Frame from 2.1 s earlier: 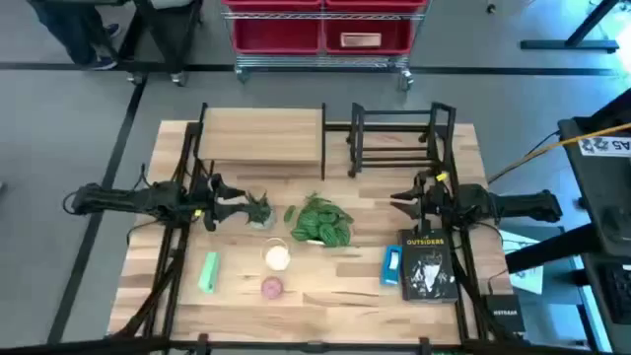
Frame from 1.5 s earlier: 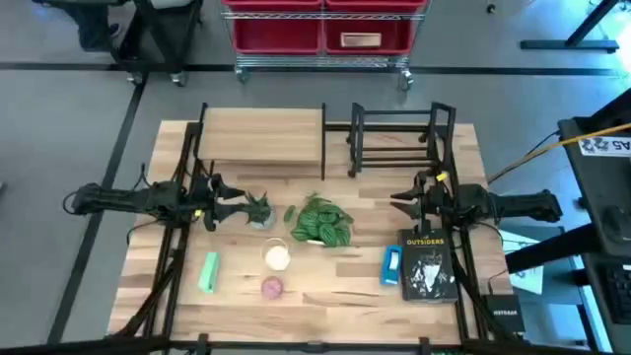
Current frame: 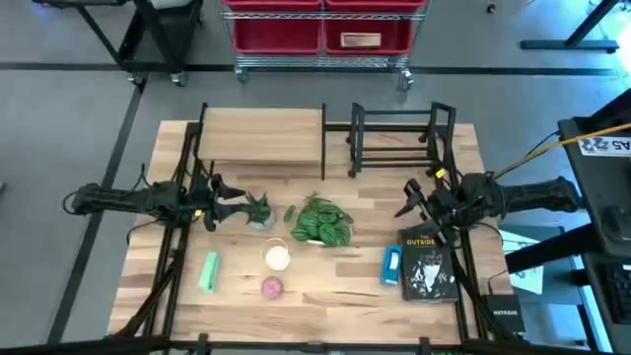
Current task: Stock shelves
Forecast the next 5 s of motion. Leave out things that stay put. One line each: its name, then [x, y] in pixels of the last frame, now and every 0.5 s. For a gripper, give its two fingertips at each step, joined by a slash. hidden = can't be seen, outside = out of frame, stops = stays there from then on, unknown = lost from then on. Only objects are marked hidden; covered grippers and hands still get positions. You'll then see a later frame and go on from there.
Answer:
right gripper: [395, 216]/[409, 240] [353, 218]/[361, 240] [344, 213]/[349, 233] [342, 209]/[343, 228] [334, 219]/[334, 238] [338, 220]/[335, 242] [350, 216]/[343, 240] [350, 224]/[341, 249] [332, 251]/[324, 273] [337, 243]/[322, 255] [332, 236]/[317, 247]

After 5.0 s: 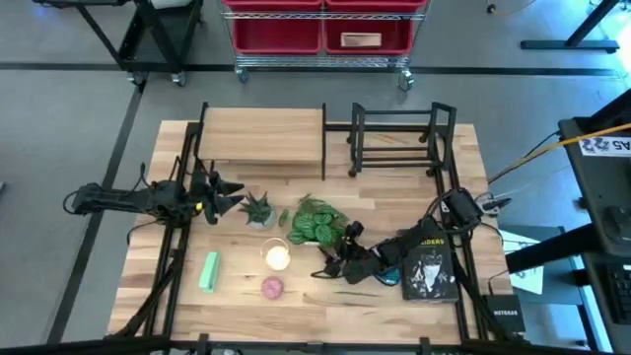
leafy plant in white pot: [317, 224] [310, 219] [310, 215] [310, 214] [313, 211] [313, 211] [313, 211] [312, 211] [310, 209] stops
right gripper: [332, 236]/[317, 247] [324, 231]/[312, 244] [324, 228]/[310, 237] [324, 228]/[308, 237] [337, 221]/[319, 233] [332, 236]/[317, 252] [329, 240]/[314, 258] [320, 234]/[305, 249] [319, 228]/[300, 240] stops

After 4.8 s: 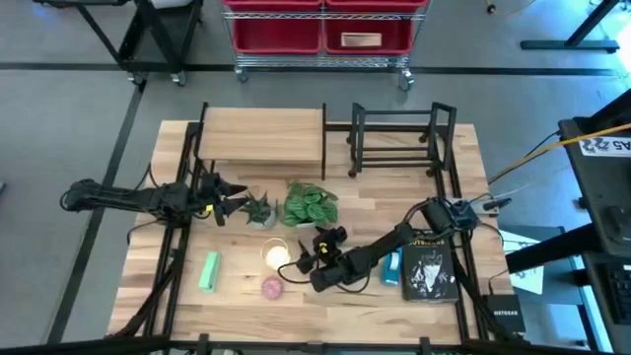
leafy plant in white pot: [310, 206] [308, 205] [308, 205] [308, 204] [309, 203] [309, 202] [309, 201] [310, 199] [311, 197] [313, 196] [315, 193]
right gripper: [317, 227]/[298, 240] [314, 229]/[295, 243] [320, 225]/[301, 239] [340, 212]/[318, 225] [343, 209]/[320, 221] [335, 213]/[311, 224] [327, 216]/[303, 226] [325, 213]/[302, 223] [325, 207]/[302, 217] [325, 204]/[303, 213] [325, 202]/[305, 211]

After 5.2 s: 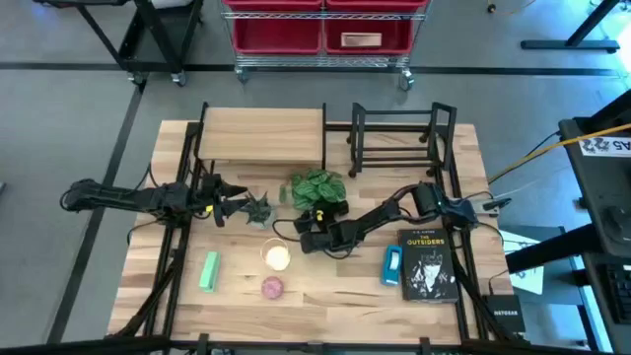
leafy plant in white pot: [315, 192] [306, 192] [283, 170] [260, 125] [261, 117] [262, 110] stops
left gripper: [248, 188]/[249, 200] [246, 189]/[247, 202] [232, 179]/[232, 197] [218, 166]/[219, 185] stops
right gripper: [325, 201]/[306, 210] [317, 200]/[298, 209] [296, 174]/[279, 188] [274, 127]/[257, 142] [273, 122]/[256, 135] [272, 117]/[256, 128] [272, 117]/[255, 127] [272, 118]/[254, 130] [274, 118]/[255, 131] [283, 127]/[265, 141] [284, 167]/[273, 186]

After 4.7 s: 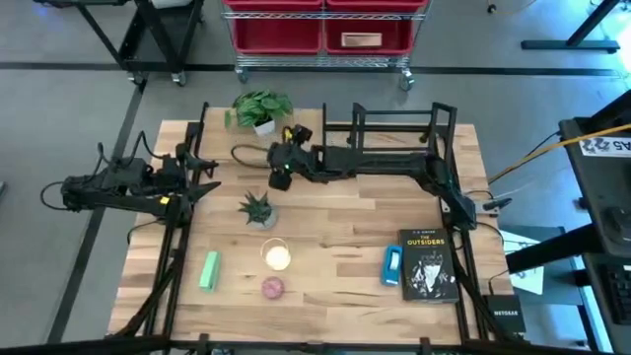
candle in amber glass: [276, 254] [276, 254] [276, 254] [276, 254] [276, 245] [284, 193] [300, 124] [307, 112] [310, 112] hidden hidden
right gripper: [288, 133]/[270, 148] [281, 189]/[275, 211] [273, 234]/[271, 259] [274, 240]/[274, 264] [275, 235]/[275, 258] [285, 185]/[283, 207] [304, 116]/[298, 137] [313, 105]/[304, 124] [314, 104]/[305, 124] [312, 104]/[302, 124] [307, 105]/[297, 123]

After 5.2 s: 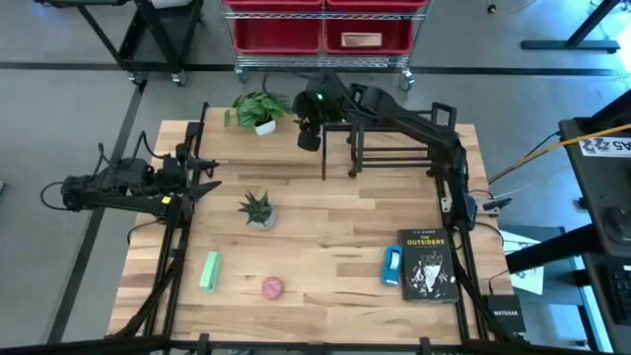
small succulent in grey pot: [259, 212] [259, 212] [259, 212] [259, 212] [259, 212] [259, 212] [258, 211] [253, 209] [251, 210] [247, 208] [242, 205]
left gripper: [219, 164]/[222, 182] [223, 179]/[223, 198] [234, 207]/[228, 226] [223, 196]/[221, 216] [226, 208]/[225, 226] [240, 217]/[239, 237] [247, 219]/[249, 235] [248, 216]/[255, 229] [246, 214]/[252, 229] [244, 209]/[250, 224] [242, 205]/[249, 220]
right gripper: [306, 106]/[295, 123] [293, 194]/[284, 214] [284, 237]/[273, 248] [286, 212]/[270, 235] [285, 203]/[275, 226] [278, 205]/[279, 227] [268, 202]/[272, 227] [259, 198]/[262, 223] [257, 201]/[260, 223] [253, 198]/[256, 220] [250, 195]/[253, 218]

